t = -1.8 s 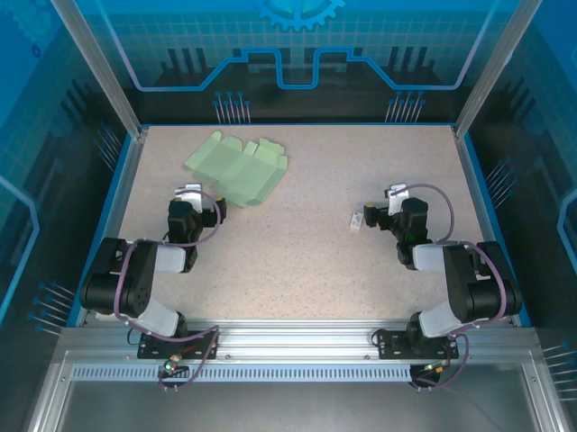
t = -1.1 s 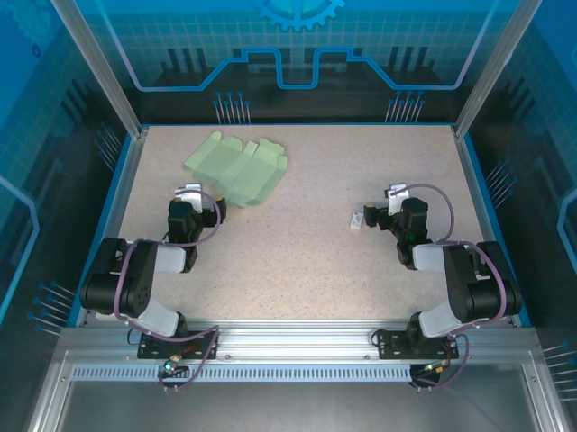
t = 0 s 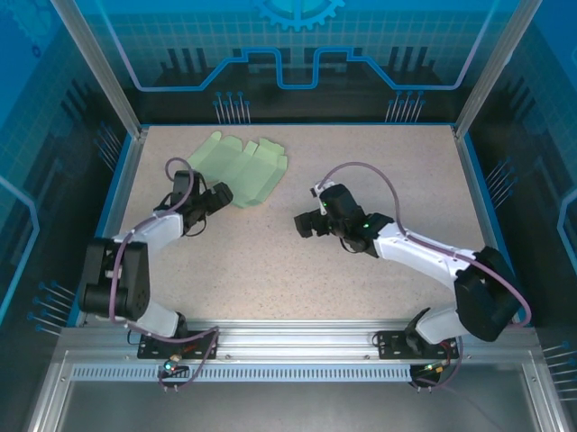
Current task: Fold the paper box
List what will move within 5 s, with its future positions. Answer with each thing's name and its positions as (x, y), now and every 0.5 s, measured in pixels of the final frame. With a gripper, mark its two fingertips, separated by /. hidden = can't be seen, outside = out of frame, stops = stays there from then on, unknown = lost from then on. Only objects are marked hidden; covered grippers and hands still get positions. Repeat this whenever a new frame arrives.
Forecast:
light green paper box: (237, 168) (237, 168) (257, 179) (267, 188) (270, 191) (271, 192) (268, 195) (277, 193) (285, 196) (287, 213) (288, 222)
robot's left gripper: (202, 208)/(226, 194) (217, 203)/(226, 197) (231, 210)/(231, 209) (243, 218)/(243, 217) (246, 217)/(246, 217) (248, 221)/(248, 221) (248, 227)/(252, 220) (228, 197)/(251, 193) (239, 170)/(262, 195) (246, 175)/(260, 197) (264, 197)/(264, 199)
robot's right gripper: (302, 218)/(332, 207) (292, 223)/(321, 208) (292, 219)/(320, 208) (300, 208)/(323, 214) (291, 219)/(308, 228) (293, 215)/(299, 221) (303, 210)/(303, 210) (328, 189)/(328, 189) (319, 189)/(319, 189) (321, 206)/(321, 206) (326, 205)/(326, 205)

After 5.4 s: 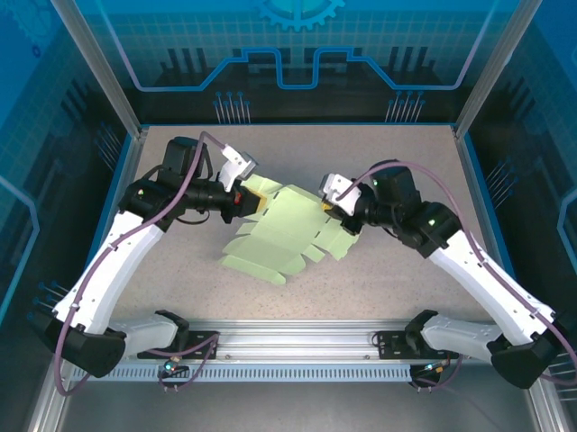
light green paper box: (286, 229) (282, 230) (289, 243) (296, 248) (300, 240) (301, 236) (300, 237) (302, 234) (305, 231) stops
robot's left gripper: (265, 200)/(265, 201) (262, 196)/(263, 196) (258, 195)/(265, 195) (265, 218)/(277, 219) (298, 242)/(303, 243) (304, 241)/(305, 241) (308, 238)/(308, 238) (304, 238)/(306, 238) (278, 220)/(288, 219) (252, 220)/(267, 218) (271, 216)/(286, 218)
robot's right gripper: (325, 203)/(325, 203) (316, 200)/(316, 200) (323, 216)/(323, 215) (330, 217)/(331, 217) (334, 213)/(334, 212) (333, 214)/(333, 213) (314, 224)/(315, 224) (326, 214)/(326, 214) (331, 204)/(331, 204) (329, 201)/(329, 201) (333, 199)/(333, 199)

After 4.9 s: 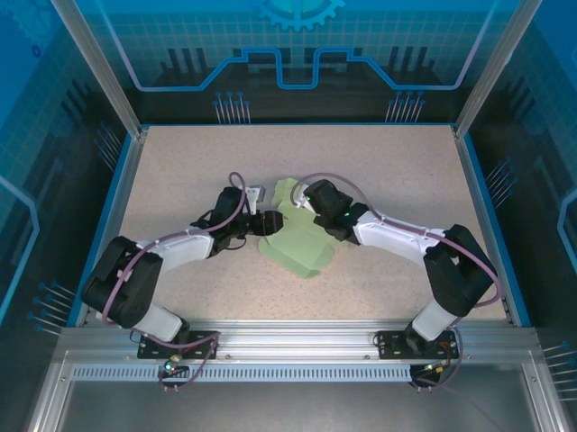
robot's left gripper: (267, 218)/(282, 219) (281, 212)/(296, 216) (278, 208)/(294, 213) (278, 209)/(293, 214) (281, 218)/(293, 222) (292, 223)/(304, 227) (293, 227)/(306, 231) (281, 208)/(293, 211) (279, 188)/(293, 190) (293, 191)/(301, 192) (293, 197)/(302, 197)

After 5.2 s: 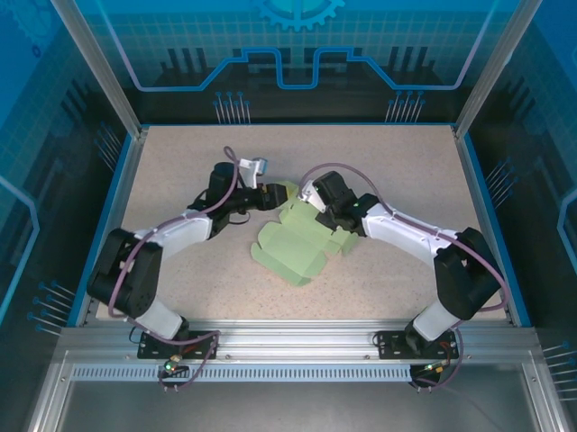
robot's left gripper: (280, 191)/(290, 192) (235, 193)/(249, 189) (240, 202)/(253, 197) (256, 206)/(268, 203) (264, 205)/(275, 204) (270, 208)/(281, 209) (269, 216)/(279, 217) (272, 215)/(282, 217) (273, 215)/(283, 217) (279, 213)/(289, 217) (282, 213)/(291, 217)
robot's right gripper: (329, 206)/(329, 205) (321, 203)/(321, 203) (318, 202)/(318, 202) (317, 201)/(318, 201) (318, 201)/(318, 201) (321, 202)/(321, 202) stops

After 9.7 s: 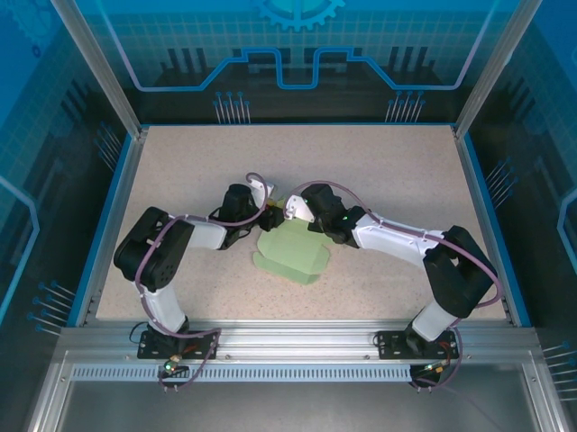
robot's right gripper: (317, 205)/(317, 205) (314, 206)/(314, 206) (311, 208)/(311, 208) (311, 209)/(311, 209) (308, 209)/(308, 209) (307, 209)/(307, 209) (311, 210)/(311, 209) (312, 210)/(312, 209) (310, 209)/(310, 209) (307, 217)/(312, 207) (316, 199)/(326, 190)

